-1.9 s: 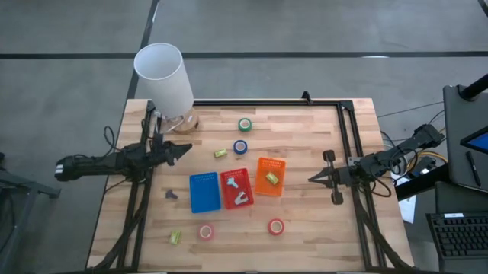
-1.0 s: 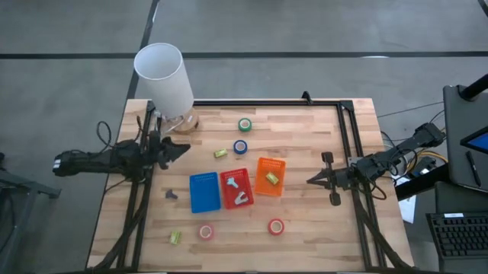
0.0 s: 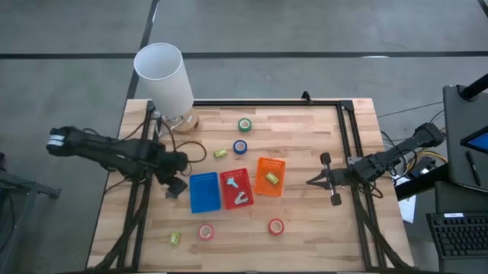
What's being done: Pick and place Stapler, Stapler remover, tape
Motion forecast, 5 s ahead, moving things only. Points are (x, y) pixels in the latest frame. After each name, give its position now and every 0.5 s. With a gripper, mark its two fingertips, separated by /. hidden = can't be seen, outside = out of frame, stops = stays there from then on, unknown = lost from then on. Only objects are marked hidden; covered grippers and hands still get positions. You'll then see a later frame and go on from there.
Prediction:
dark gray staple remover: (172, 195) (172, 195) (172, 195) (171, 194) (171, 194) hidden (231, 183) (237, 191) stops
robot's left gripper: (175, 185)/(180, 191) (169, 188)/(174, 194) (171, 188)/(175, 193) (171, 193)/(171, 193) (174, 192)/(174, 192) (199, 181)/(199, 181) (231, 178)/(231, 178) (237, 184)/(239, 187) (227, 162)/(230, 167) (218, 148)/(224, 156) (217, 145)/(223, 154)

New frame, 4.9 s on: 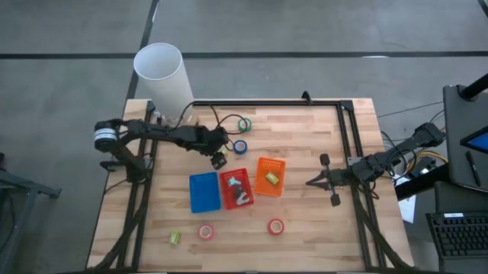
yellow-green staple box: (220, 153) (220, 153) (221, 153) (238, 158) (255, 162) (262, 171) (263, 183) (263, 190) stops
robot's left gripper: (217, 145)/(223, 154) (218, 147)/(223, 156) (221, 149)/(223, 152) (228, 142)/(229, 143) (254, 156)/(254, 156) (269, 174)/(269, 175) (269, 173)/(271, 177) (226, 186)/(229, 192) (198, 216)/(203, 222) (173, 230)/(181, 233) (170, 235)/(180, 238)

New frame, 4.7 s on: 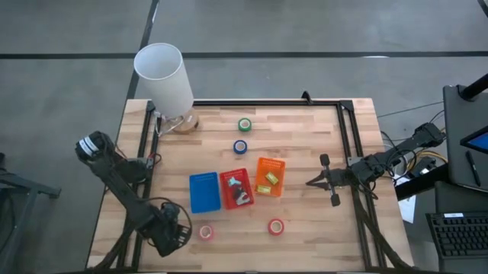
yellow-green staple box: hidden hidden hidden hidden hidden hidden hidden (213, 184) (240, 177) (258, 171) (268, 167)
robot's left gripper: (172, 233)/(179, 236) (171, 236)/(181, 239) (171, 238)/(180, 241) (175, 236)/(180, 238) (176, 233)/(180, 235) (176, 231)/(180, 233) (189, 216)/(192, 218) (214, 178)/(216, 180) (242, 169)/(245, 172) (259, 163)/(263, 167) (266, 163)/(269, 167)

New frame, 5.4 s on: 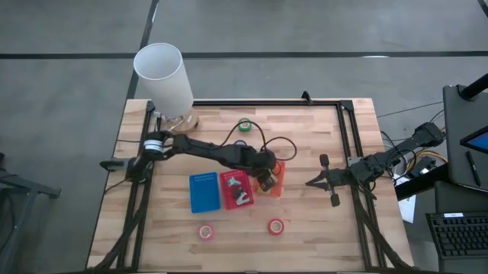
robot's left gripper: (267, 169)/(270, 174) (265, 171)/(268, 175) (264, 166)/(270, 174) (252, 160)/(257, 169) (246, 154)/(250, 163) (249, 163)/(252, 172) (235, 186)/(237, 194) (210, 223)/(213, 232) (199, 230)/(203, 237) (200, 224)/(205, 231) (202, 228)/(207, 234)

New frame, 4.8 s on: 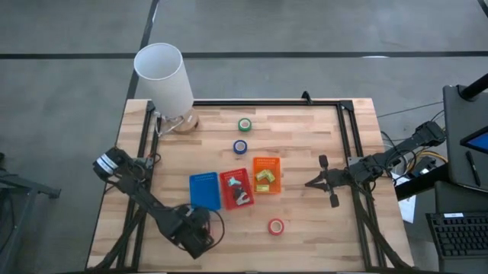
pink tape roll: (206, 231) (206, 222) (206, 212) (206, 200) (204, 188) hidden (202, 185) hidden hidden (204, 182) (204, 182)
robot's left gripper: (201, 227)/(206, 234) (203, 229)/(205, 231) (205, 223)/(206, 226) (207, 192)/(209, 195) (200, 178)/(202, 180) (203, 179)/(205, 181) (201, 179)/(204, 181) (202, 177)/(204, 179) (201, 175)/(207, 179) (214, 165)/(219, 169) (224, 150)/(229, 153)

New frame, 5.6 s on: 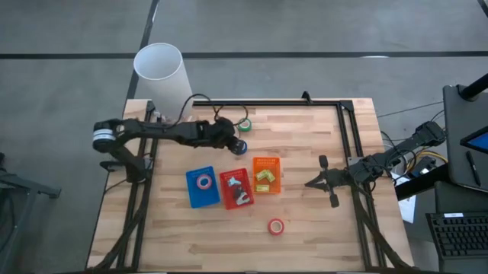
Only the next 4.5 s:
blue tape roll: (240, 147) (240, 147) (240, 147) (240, 148) (239, 149) (239, 150) (238, 150) (237, 150) (231, 155) (213, 173)
robot's left gripper: (232, 137)/(238, 140) (235, 138)/(241, 142) (235, 139)/(239, 142) (238, 142)/(238, 142) (235, 141)/(235, 141) (235, 141)/(238, 144) (233, 142)/(239, 146) (235, 144)/(236, 145) (230, 147)/(231, 148) (209, 162)/(210, 163)

